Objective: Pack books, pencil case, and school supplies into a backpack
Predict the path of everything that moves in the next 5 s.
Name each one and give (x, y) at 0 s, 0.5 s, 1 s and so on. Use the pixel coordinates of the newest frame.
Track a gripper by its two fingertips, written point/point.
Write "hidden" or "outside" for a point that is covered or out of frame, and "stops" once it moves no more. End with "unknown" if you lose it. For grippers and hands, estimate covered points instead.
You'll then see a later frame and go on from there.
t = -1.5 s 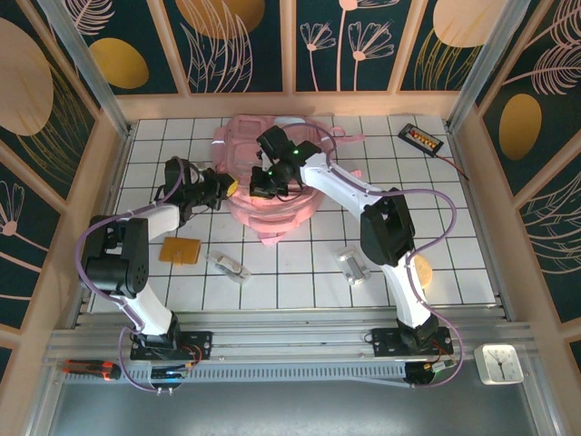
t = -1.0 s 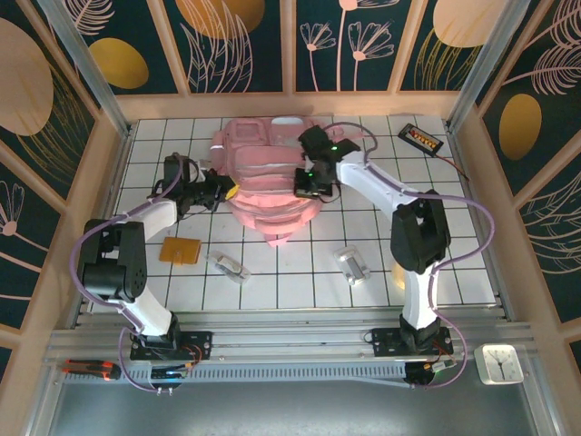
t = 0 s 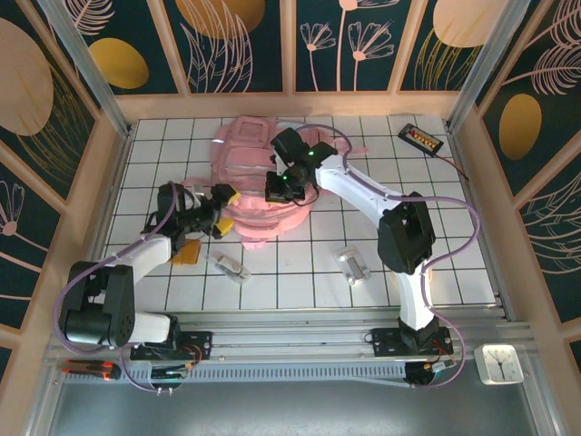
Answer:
robot's left gripper: (234, 217)/(239, 192) (249, 200)/(251, 184) (252, 195)/(252, 195) (248, 193)/(248, 193) stops
robot's right gripper: (266, 199)/(266, 199) (260, 205)/(260, 205) (267, 207)/(267, 207) (321, 195)/(321, 195) (279, 198)/(293, 195) (280, 206)/(295, 204) (281, 204)/(292, 203) (290, 201)/(304, 201) (283, 202)/(296, 202) (282, 201)/(293, 201) (284, 200)/(290, 200)

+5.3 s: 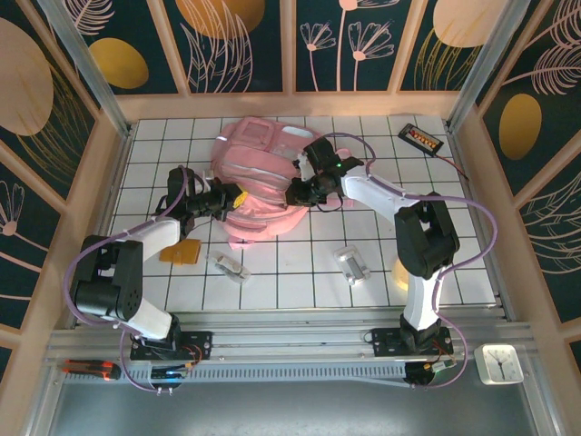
robot's left gripper: (247, 191)/(247, 191) (247, 192)/(247, 192) (247, 192)/(247, 192) (247, 192)/(248, 192) (248, 192)/(248, 192) (244, 196)/(249, 175) (222, 179)/(240, 163) (218, 166)/(245, 185) (235, 161)/(246, 184) (242, 168)/(248, 183) (251, 178)/(251, 178)
robot's right gripper: (285, 200)/(288, 200) (292, 195)/(293, 195) (312, 180)/(312, 180) (318, 158)/(319, 158) (319, 146)/(319, 146) (336, 126)/(364, 128) (317, 141)/(341, 150) (299, 173)/(320, 164) (303, 169)/(316, 160) (305, 169)/(316, 160) (305, 183)/(317, 164)

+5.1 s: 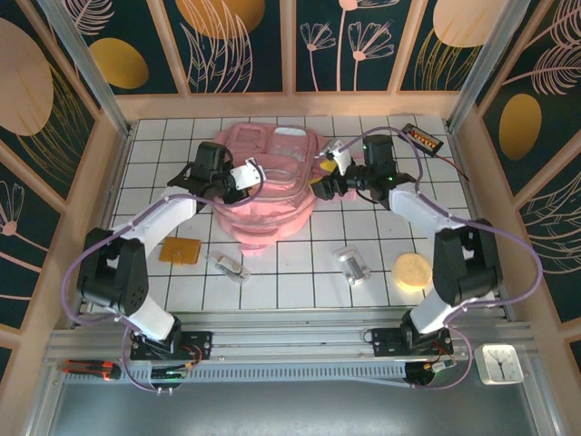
pink backpack: (267, 183) (262, 195) (261, 196) (261, 197) (261, 197) (261, 197) (261, 197) (264, 198) stops
robot's left gripper: (250, 180)/(250, 180) (245, 194)/(245, 194) (244, 196)/(244, 196) (244, 196)/(244, 196) (244, 196)/(244, 196) (243, 196)/(243, 196) (243, 196)/(244, 196) (250, 197)/(250, 197) (261, 201)/(261, 201) (271, 201)/(271, 201) (269, 212)/(269, 212)
robot's right gripper: (308, 182)/(318, 164) (297, 192)/(302, 172) (292, 197)/(295, 178) (289, 202)/(291, 187) (291, 204)/(293, 194) (292, 199)/(293, 196) (295, 195)/(295, 194) (296, 197)/(296, 197) (298, 204)/(298, 204) (306, 204)/(307, 203) (301, 207)/(305, 205)

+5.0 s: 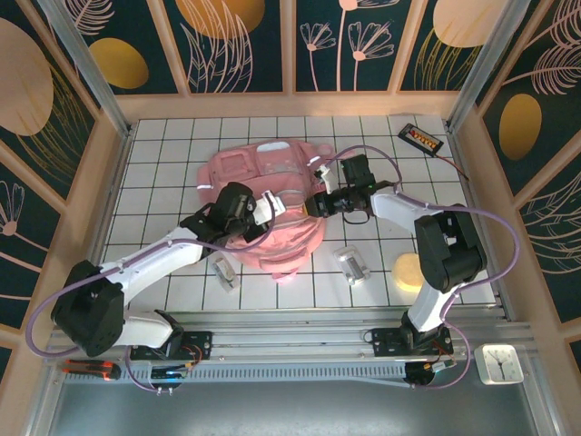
robot's right gripper: (301, 207)/(305, 205) (300, 208)/(305, 206) (303, 211)/(307, 209) (303, 211)/(307, 209) (305, 214)/(310, 212) (308, 216)/(312, 214) (308, 217)/(313, 216) (310, 216)/(310, 216) (308, 216)/(308, 216) (304, 215)/(304, 215) (291, 219)/(291, 219)

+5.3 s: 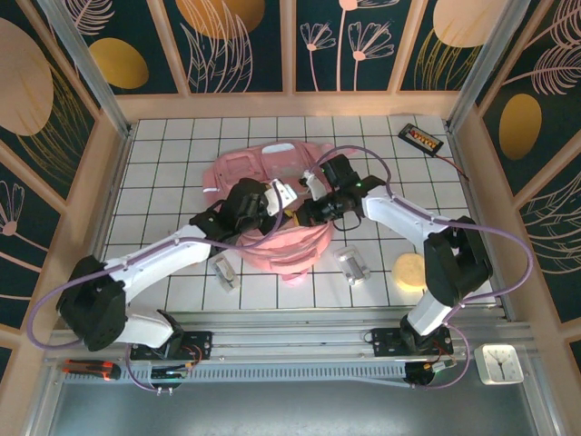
robot's left gripper: (274, 192)/(288, 208) (229, 170)/(246, 169) (241, 194)/(249, 187) (250, 195)/(250, 195) (248, 191)/(248, 191) (239, 187)/(239, 187) (244, 188)/(244, 188) (244, 187)/(244, 187) (247, 188)/(247, 188) stops
robot's right gripper: (294, 219)/(294, 219) (306, 212)/(306, 212) (306, 212)/(306, 212) (306, 212)/(306, 212) (289, 218)/(289, 218) (272, 226)/(272, 226) (295, 226)/(295, 226) (278, 222)/(278, 222) (281, 227)/(287, 224) (286, 225)/(292, 224) (290, 227)/(291, 227)

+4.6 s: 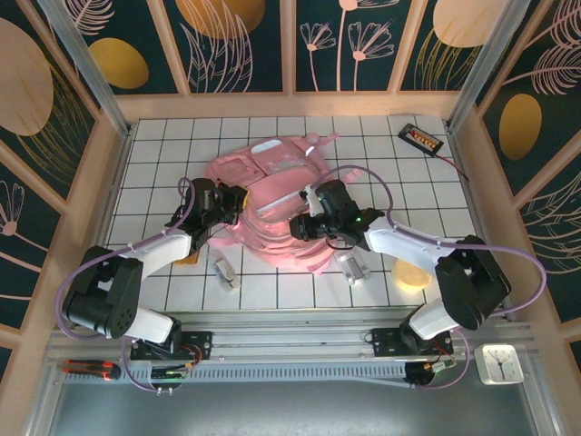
robot's left gripper: (247, 191)/(248, 191) (248, 191)/(248, 191) (248, 190)/(248, 190) (246, 188)/(246, 188) (241, 190)/(247, 179) (250, 170)/(270, 167) (252, 173)/(272, 175) (281, 185)/(299, 195) (300, 182)/(305, 185) (296, 168)/(296, 169) (279, 157)/(279, 157)
robot's right gripper: (288, 227)/(293, 225) (291, 227)/(291, 227) (279, 228)/(279, 228) (260, 233)/(266, 232) (296, 197)/(310, 201) (317, 190)/(329, 198) (308, 170)/(319, 178) (304, 177)/(307, 180) (303, 173)/(304, 174) (324, 156)/(347, 167) (255, 249)/(279, 235)

